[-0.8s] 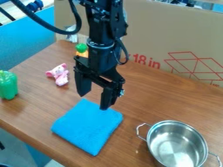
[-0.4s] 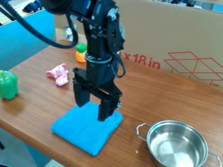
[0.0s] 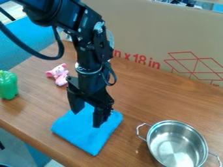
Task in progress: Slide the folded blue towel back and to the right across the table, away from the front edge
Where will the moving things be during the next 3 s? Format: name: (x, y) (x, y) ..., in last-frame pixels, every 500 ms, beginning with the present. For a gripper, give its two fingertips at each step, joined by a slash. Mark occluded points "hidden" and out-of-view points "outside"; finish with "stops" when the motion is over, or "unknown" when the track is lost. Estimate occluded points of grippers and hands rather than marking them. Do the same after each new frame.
folded blue towel: (87, 126) (88, 126) (91, 118) (103, 100) (116, 91) (121, 89) (118, 100)
black robot gripper: (76, 113)/(96, 127) (79, 119)/(98, 131) (83, 113)/(102, 124) (95, 98)/(113, 106) (108, 89)/(126, 95) (113, 88)/(132, 94) (110, 90)/(130, 96)

